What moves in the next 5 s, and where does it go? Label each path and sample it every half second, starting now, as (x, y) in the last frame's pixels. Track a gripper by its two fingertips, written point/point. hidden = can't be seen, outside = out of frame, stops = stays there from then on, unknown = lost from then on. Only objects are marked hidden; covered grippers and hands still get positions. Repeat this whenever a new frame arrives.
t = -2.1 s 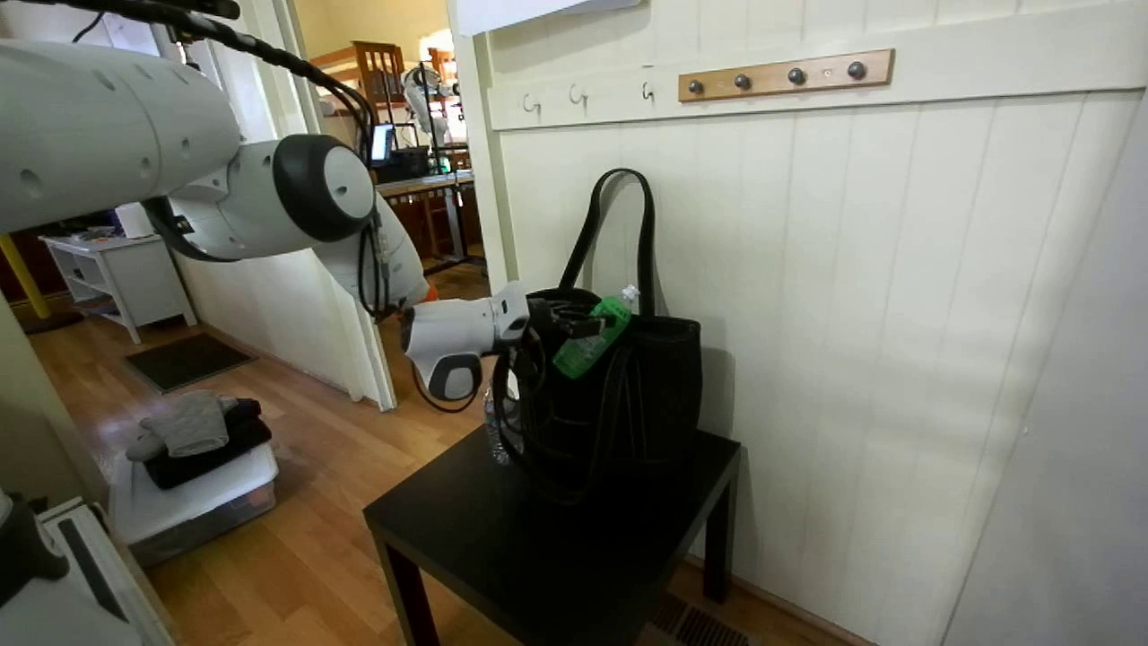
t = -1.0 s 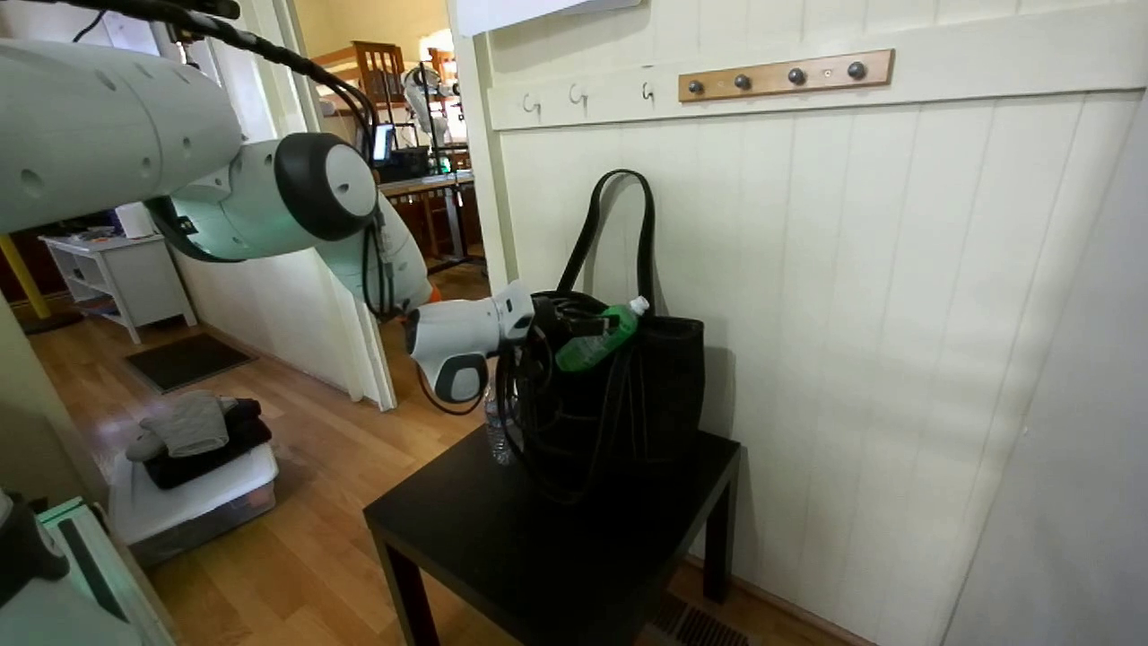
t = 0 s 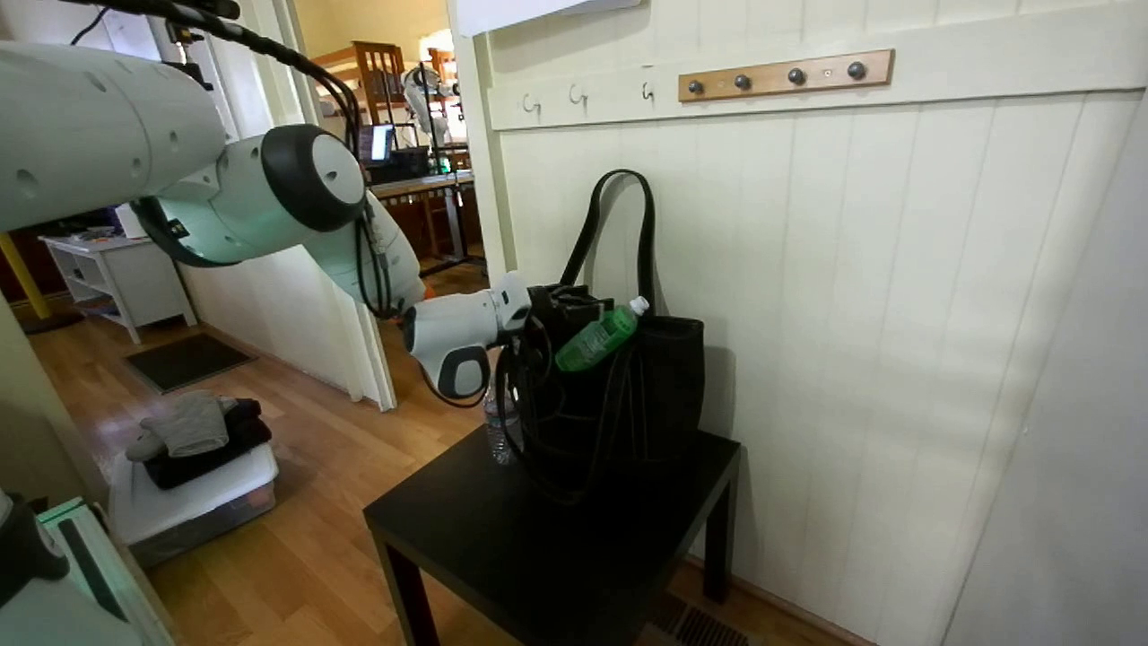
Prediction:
gripper: (610, 300)/(586, 288) (613, 305)/(589, 292) (617, 292)/(593, 280) (611, 281)/(584, 268) (612, 278)/(583, 264) (616, 275)/(583, 260) (629, 261)/(593, 245) (625, 252)/(590, 231) (642, 235)/(610, 201) (660, 257)/(634, 220) (641, 285)/(614, 249)

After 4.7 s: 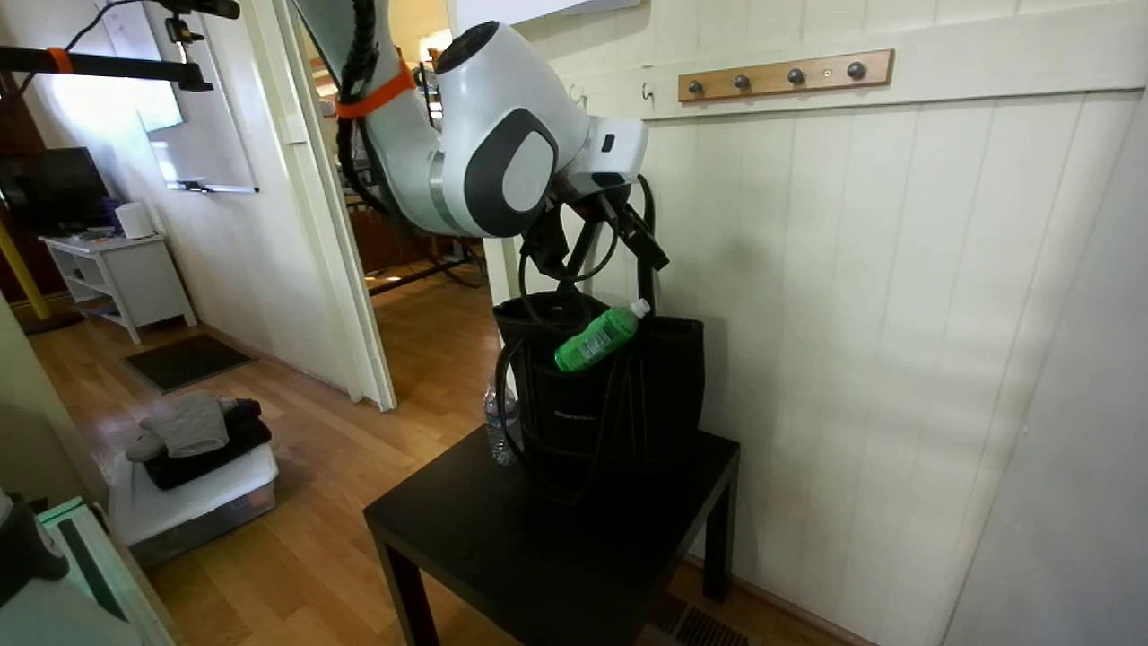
gripper: (659, 262)/(631, 226) (642, 290)/(616, 253) (629, 288)/(602, 253) (632, 296)/(599, 271) (669, 293)/(629, 274) (665, 301)/(628, 280) (662, 312)/(629, 289) (662, 314)/(635, 292) (654, 312)/(642, 301) (660, 318)/(633, 295) (656, 314)/(641, 301)

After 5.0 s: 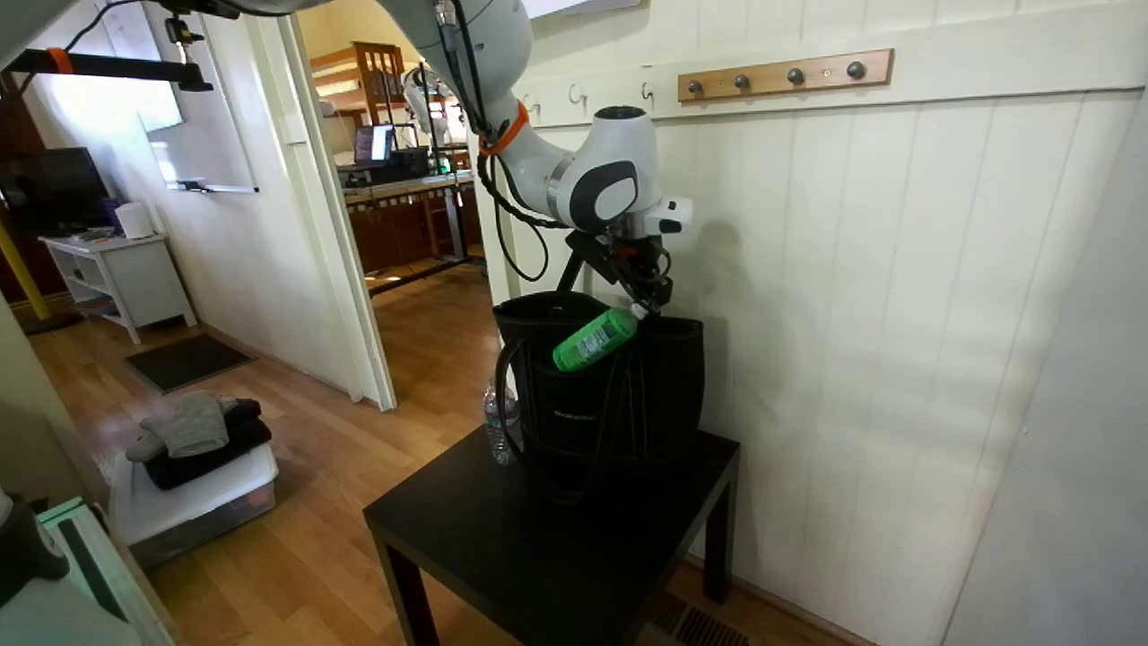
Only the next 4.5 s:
green bottle with white cap: (597, 337) (591, 339) (589, 338) (582, 340) stops
gripper: (656, 314)/(641, 301) (646, 310)/(637, 303) (634, 297)/(626, 291) (605, 294)/(595, 290) (587, 308)/(578, 304) (591, 313)/(582, 309) (598, 298)/(577, 287) (596, 267)/(562, 252) (597, 270)/(556, 258) (591, 267)/(544, 259)

